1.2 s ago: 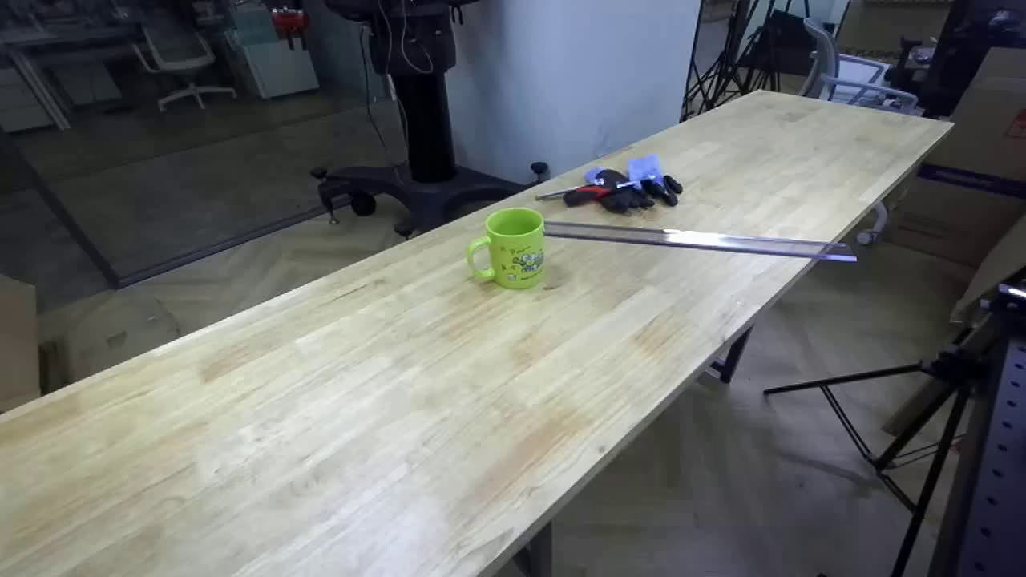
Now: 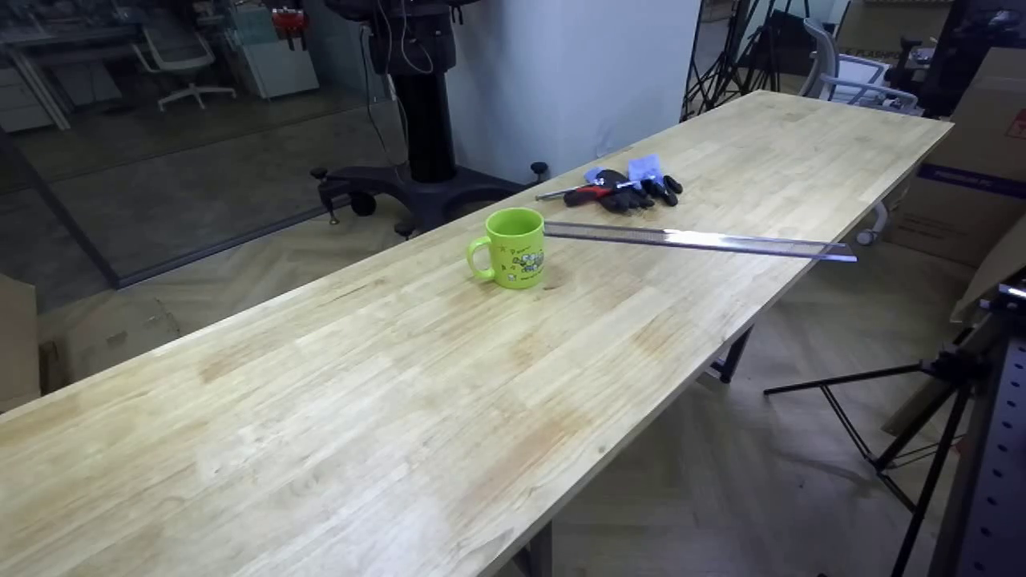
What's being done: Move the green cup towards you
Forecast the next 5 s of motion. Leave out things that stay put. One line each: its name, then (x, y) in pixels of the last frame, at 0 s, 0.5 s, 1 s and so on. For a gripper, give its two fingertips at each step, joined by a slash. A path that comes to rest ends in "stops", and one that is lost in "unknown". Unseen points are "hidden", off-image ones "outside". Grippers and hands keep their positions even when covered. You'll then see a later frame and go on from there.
black robot gripper: outside outside outside (507, 107)/(554, 90) (470, 171)/(513, 154) (466, 185)/(514, 169) (463, 199)/(514, 185) (460, 220)/(514, 206) (466, 260)/(514, 240) (491, 261)/(519, 244) (514, 254)/(522, 246)

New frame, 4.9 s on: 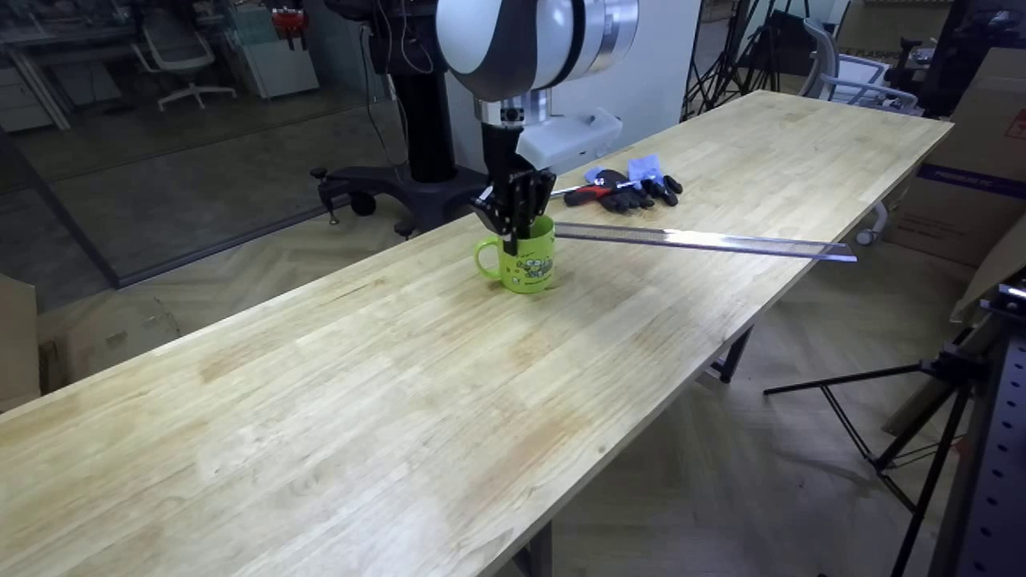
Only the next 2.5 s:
green mug: (523, 253) (537, 262) (529, 280) (523, 296) (523, 305) (524, 313)
black robot gripper: (510, 255)/(518, 247) (518, 258)/(526, 250) (509, 277)/(517, 269) (501, 298)/(515, 285) (498, 311)/(530, 289) (495, 324)/(546, 293)

